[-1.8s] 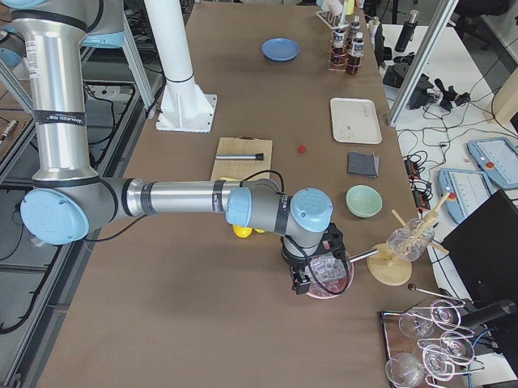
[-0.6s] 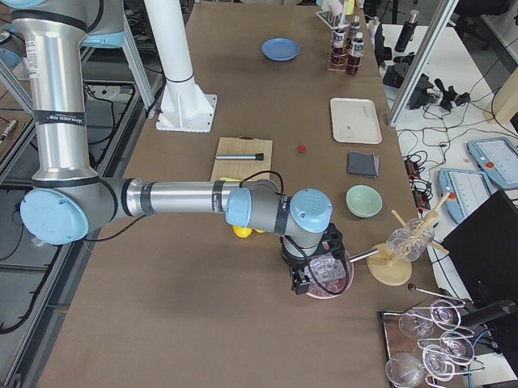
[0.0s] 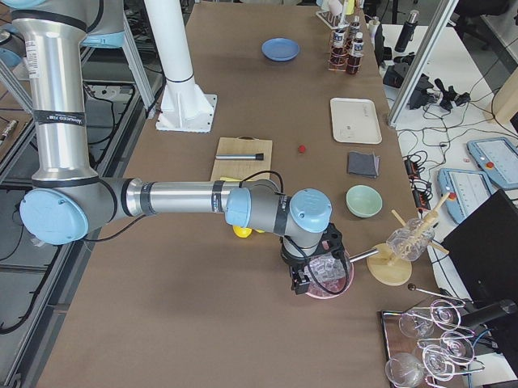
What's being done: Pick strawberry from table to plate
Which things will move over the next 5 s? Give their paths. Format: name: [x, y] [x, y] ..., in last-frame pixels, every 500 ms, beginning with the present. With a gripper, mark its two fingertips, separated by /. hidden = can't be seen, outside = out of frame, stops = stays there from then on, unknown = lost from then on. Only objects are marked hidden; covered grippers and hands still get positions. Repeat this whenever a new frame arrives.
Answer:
robot's left gripper: outside outside outside/[280, 0] outside/[280, 0] outside/[280, 0] [282, 3]/[281, 9] [283, 19]/[282, 24] [284, 32]/[283, 37] [285, 39]/[285, 44] [285, 42]/[284, 46] [285, 45]/[285, 46]
robot's right gripper: [286, 258]/[295, 288] [286, 258]/[295, 287] [286, 257]/[295, 287] [285, 257]/[294, 287] [284, 255]/[293, 285] [284, 249]/[293, 278] [284, 242]/[293, 271] [283, 240]/[292, 268] stops

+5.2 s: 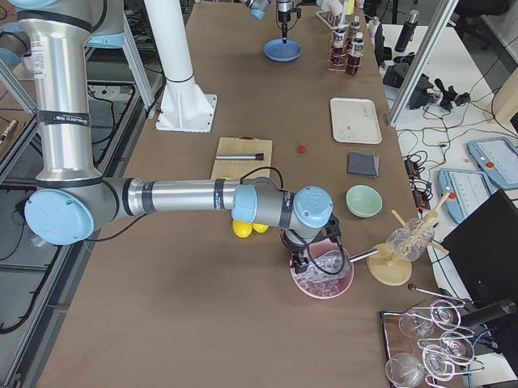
blue plate: [282, 50] [286, 56] [290, 62] [292, 70] [285, 84] [270, 104] [269, 106] [268, 108] stops
robot's left gripper: [285, 45]/[285, 46] [287, 45]/[287, 45] [288, 55]/[288, 55] [287, 66]/[287, 66] [275, 83]/[275, 83] [266, 96]/[266, 96] [265, 98]/[265, 98] [265, 98]/[265, 98] [264, 95]/[267, 97] [273, 84]/[277, 88] [283, 71]/[287, 76]
robot's right gripper: [285, 237]/[295, 265] [293, 217]/[301, 244] [301, 183]/[306, 207] [304, 155]/[306, 176] [300, 140]/[302, 158] [302, 136]/[303, 152] [301, 140]/[302, 155] [301, 143]/[303, 155] [303, 141]/[303, 147] [301, 122]/[300, 127] [283, 106]/[282, 111]

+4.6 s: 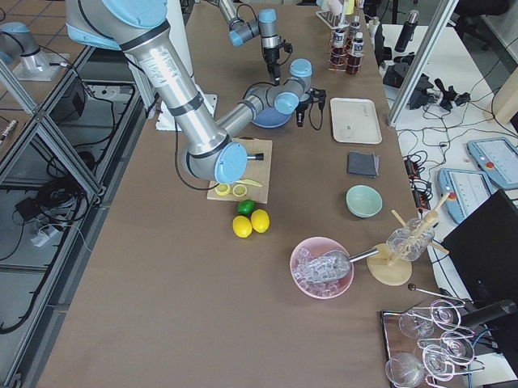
robot's left gripper: [276, 81]/[280, 85] [284, 70]/[287, 75] [285, 68]/[287, 73] [285, 68]/[287, 73] [286, 62]/[289, 67] [288, 40]/[289, 45] [285, 20]/[284, 24] [283, 15]/[281, 19] [287, 3]/[284, 9] outside/[288, 3] outside/[289, 0]
robot's right gripper: [297, 117]/[297, 122] [279, 106]/[278, 111] [271, 110]/[270, 115] [271, 110]/[269, 117] [277, 101]/[274, 115] [294, 124]/[294, 140] [303, 186]/[309, 207] [300, 241]/[310, 268] [292, 261]/[303, 290] [289, 266]/[299, 295] [289, 266]/[300, 295]

